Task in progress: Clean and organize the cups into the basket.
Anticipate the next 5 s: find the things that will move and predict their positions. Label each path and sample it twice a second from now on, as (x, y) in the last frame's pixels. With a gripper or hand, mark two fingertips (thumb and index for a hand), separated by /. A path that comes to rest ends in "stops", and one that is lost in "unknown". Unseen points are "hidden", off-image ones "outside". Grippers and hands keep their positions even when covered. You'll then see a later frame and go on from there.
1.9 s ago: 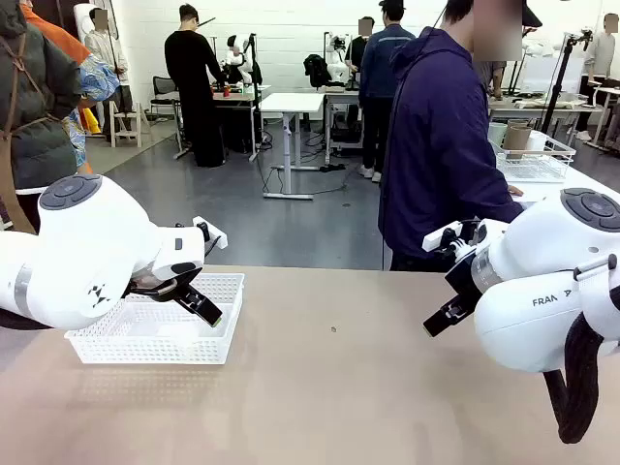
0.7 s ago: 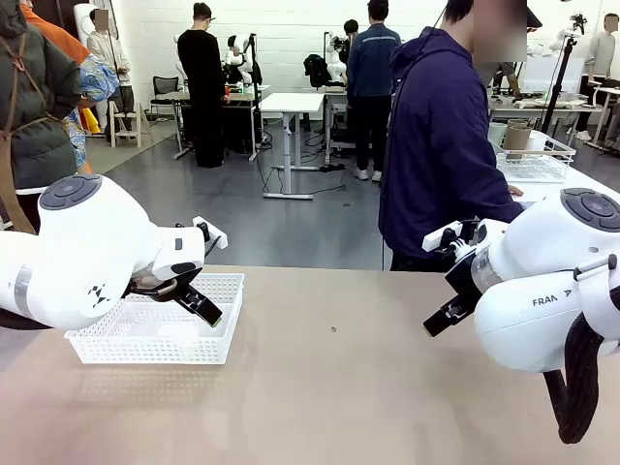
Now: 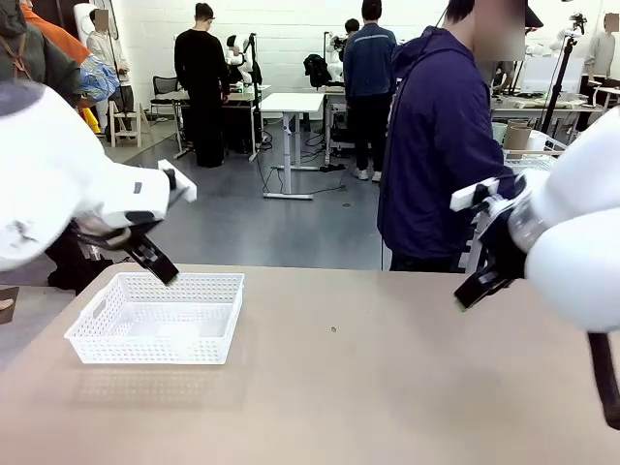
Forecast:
light green cup: (496, 138) hidden hidden hidden hidden hidden (514, 88) hidden hidden hidden hidden
blue cloth: hidden (532, 211) (542, 197) (537, 164) (531, 131) (539, 115) (545, 105) (541, 119) (538, 133) (537, 143) (539, 148)
hand on the left: outside outside (584, 146)/(591, 138) outside outside outside (543, 103)/(550, 94) (539, 113)/(546, 110) (534, 123)/(541, 126) (533, 131)/(541, 137) (538, 137)/(547, 142)
hand on the right: outside (510, 195)/(521, 193) outside outside outside outside (507, 78)/(514, 66) outside outside outside outside
robot's left gripper: (173, 284)/(142, 255) (144, 266)/(109, 231) (165, 258)/(132, 241) (119, 211)/(119, 236) (10, 194)/(32, 249) outside outside stops
robot's right gripper: (496, 285)/(457, 306) (553, 274)/(505, 297) (532, 293)/(491, 298) (592, 306)/(582, 265) outside outside outside outside stops

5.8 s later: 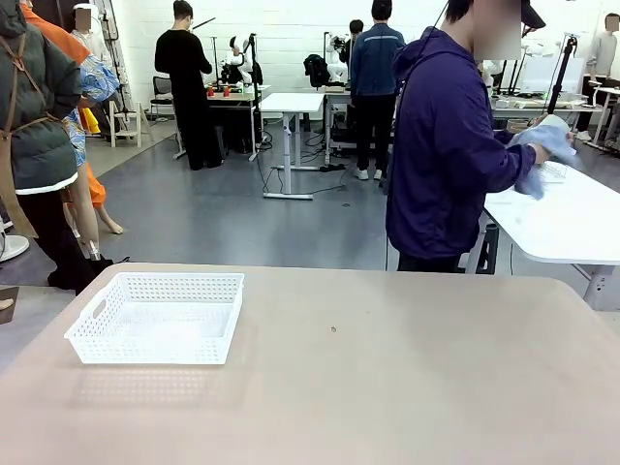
light green cup: (545, 131) (550, 130) (552, 133) (546, 146) (541, 160) (552, 186) (512, 319) (516, 328) stops
blue cloth: (543, 156) (543, 152) (543, 155) (544, 184) (544, 213) (544, 215) (544, 215) (544, 215) (544, 215) (544, 197) (541, 168)
hand on the left: (545, 145)/(556, 149) (542, 146)/(553, 150) (541, 150)/(551, 154) (550, 168)/(556, 176) (559, 187)/(561, 198) (555, 198)/(561, 205) (489, 302)/(493, 335) (492, 310)/(485, 347) (523, 192)/(529, 201) (540, 184)/(545, 191) outside
hand on the right: (533, 124)/(547, 117) (547, 130)/(561, 127) (557, 137)/(569, 138) (544, 141)/(552, 147) (532, 145)/(535, 157) (556, 165)/(581, 163) (536, 189)/(552, 187) (535, 195)/(549, 196) (513, 193)/(526, 194) (529, 152)/(533, 146) outside
robot's left gripper: outside outside outside outside outside outside outside outside outside (39, 256)/outside (83, 301)/(33, 302)

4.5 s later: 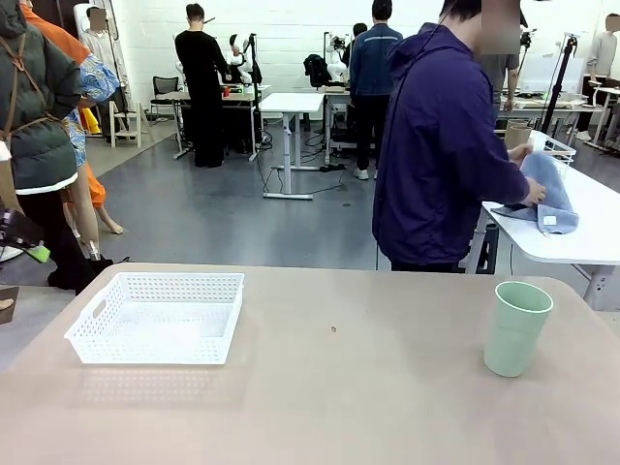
blue cloth: (544, 197) (541, 168) (537, 140) (539, 125) (541, 123) (545, 136) (545, 152) (541, 152) (537, 146) (539, 135) (541, 130)
hand on the left: (540, 184)/(545, 191) outside outside outside outside (552, 138)/(560, 147) (550, 143)/(559, 153) (545, 141)/(556, 151) (540, 137)/(551, 145) (541, 131)/(554, 134) (541, 128)/(555, 126)
hand on the right: (529, 152)/(533, 146) outside outside outside outside (519, 122)/(526, 120) (521, 128)/(530, 126) outside outside outside outside
robot's left gripper: (39, 256)/outside (83, 301)/(33, 302) (93, 318)/(44, 319) (91, 320)/(42, 321) (84, 320)/(35, 323) (90, 320)/(42, 322) (90, 318)/(42, 321) (90, 318)/(42, 321) (95, 326)/(50, 326) (98, 327)/(54, 328) (99, 328)/(55, 328)
robot's right gripper: outside outside outside outside (612, 325)/outside (584, 311)/(611, 348) (561, 313)/(582, 343) (561, 311)/(582, 341) (542, 318)/(563, 348) (521, 320)/(543, 349) (500, 324)/(524, 353)

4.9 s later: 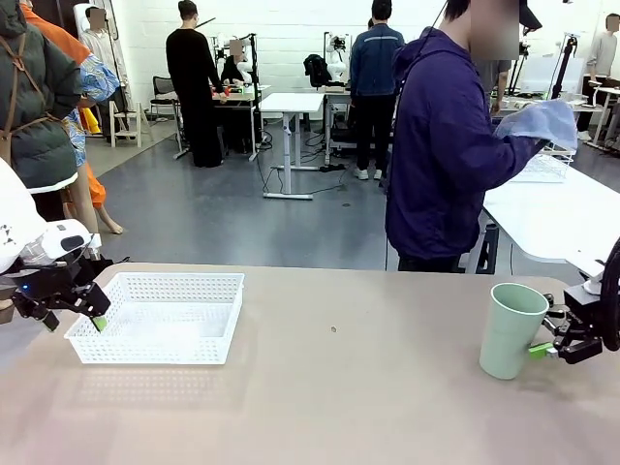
white perforated basket: (159, 319) (159, 319) (159, 319) (159, 319) (157, 320) (172, 318) (213, 319) (260, 321) (273, 325) (287, 330) (293, 331)
light green cup: (511, 330) (508, 331) (502, 329) (506, 328) (515, 328) (537, 309) (570, 274) (606, 236) (604, 239) (602, 241) (529, 244)
blue cloth: (541, 125) (541, 146) (540, 158) (537, 161) (540, 164) (548, 148) (552, 150) (553, 157) (547, 155) (541, 154) (544, 150)
hand on the left: (543, 126)/(557, 123) (535, 137)/(549, 136) (538, 142)/(551, 146) (541, 146)/(553, 149) (547, 149)/(559, 153) (543, 145)/(557, 145) (545, 143)/(557, 145) stops
hand on the right: outside (513, 131)/(525, 123) (539, 123)/(558, 122) (544, 129)/(565, 130) (549, 130)/(574, 135) (561, 120)/(582, 123) (553, 119)/(574, 121) (540, 120)/(563, 123) outside outside outside
robot's left gripper: (98, 328)/(54, 328) (104, 333)/(61, 333) (94, 341)/(82, 340) (84, 335)/(80, 335) (80, 337)/(77, 336) (91, 335)/(89, 335) (130, 334)/(128, 334) (183, 337)/(180, 336) (213, 339)/(211, 338) (217, 344)/(215, 344) (218, 343)/(215, 343)
robot's right gripper: (504, 323)/(528, 352) (485, 324)/(508, 352) (478, 341)/(485, 349) (483, 344)/(484, 346) (489, 338)/(499, 351) (502, 314)/(522, 340) (543, 262)/(569, 294) (575, 234)/(603, 268) (565, 244)/(593, 277) (565, 243)/(593, 276) (494, 246)/(518, 280)

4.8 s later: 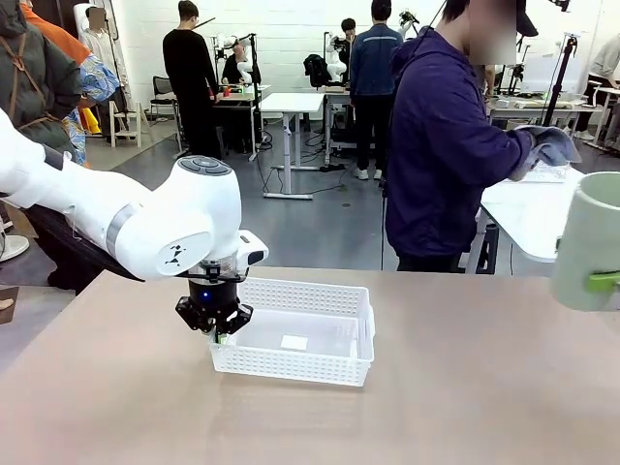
light green cup: (596, 242) (429, 246) (366, 265) (369, 264) (338, 266) (317, 276) (324, 283) (326, 301) (321, 313) (321, 331) (321, 339)
blue cloth: (544, 150) hidden hidden hidden hidden (530, 164) (526, 158) (513, 172) (528, 190) (525, 190) (540, 189)
robot's right gripper: (549, 246)/(576, 280) (415, 262)/(432, 291) (364, 279)/(374, 301) (371, 277)/(381, 298) (334, 275)/(337, 297) (318, 286)/(319, 308) (324, 292)/(326, 314) (327, 311)/(329, 332) (321, 323)/(323, 343) (322, 325)/(325, 347) (323, 311)/(327, 334)

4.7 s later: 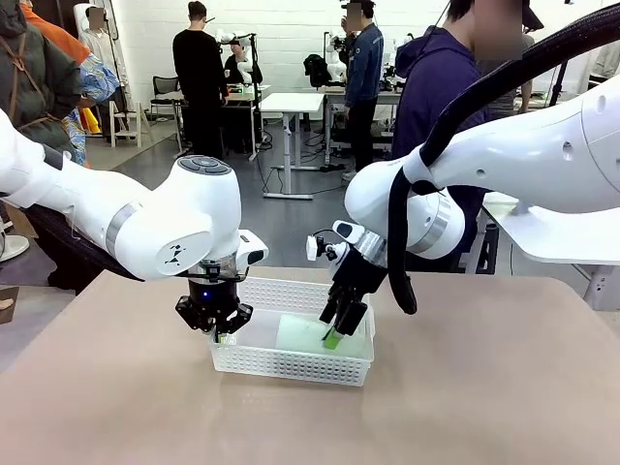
brown cup: hidden hidden hidden (541, 140) (540, 158) (540, 175) (478, 288) (468, 319) stops
blue cloth: (523, 190) (552, 189) (566, 183) (559, 170) (558, 191) (558, 213) (558, 213) (558, 213) (558, 213) (556, 203) (548, 168)
hand on the left: outside outside outside (560, 162)/(571, 168) (551, 174)/(557, 182) (542, 187)/(543, 196) (464, 273)/(464, 303) (451, 301)/(447, 335) (460, 278)/(437, 305) (549, 206)/(550, 218) (542, 164)/(547, 173)
hand on the right: outside outside outside (538, 122)/(543, 131) (535, 139)/(556, 148) (533, 157)/(568, 166) (533, 187)/(552, 187) (534, 195)/(554, 195) (534, 196)/(551, 196) (545, 174)/(565, 168) (537, 138)/(556, 141)
robot's right gripper: (322, 322)/(326, 345) (333, 286)/(338, 310) (425, 243)/(444, 272) (480, 278)/(498, 305) (499, 292)/(516, 321) (496, 290)/(514, 319) (496, 290)/(514, 319) (496, 290)/(514, 319) (496, 290)/(514, 319) (500, 291)/(517, 320) (503, 308)/(521, 337)

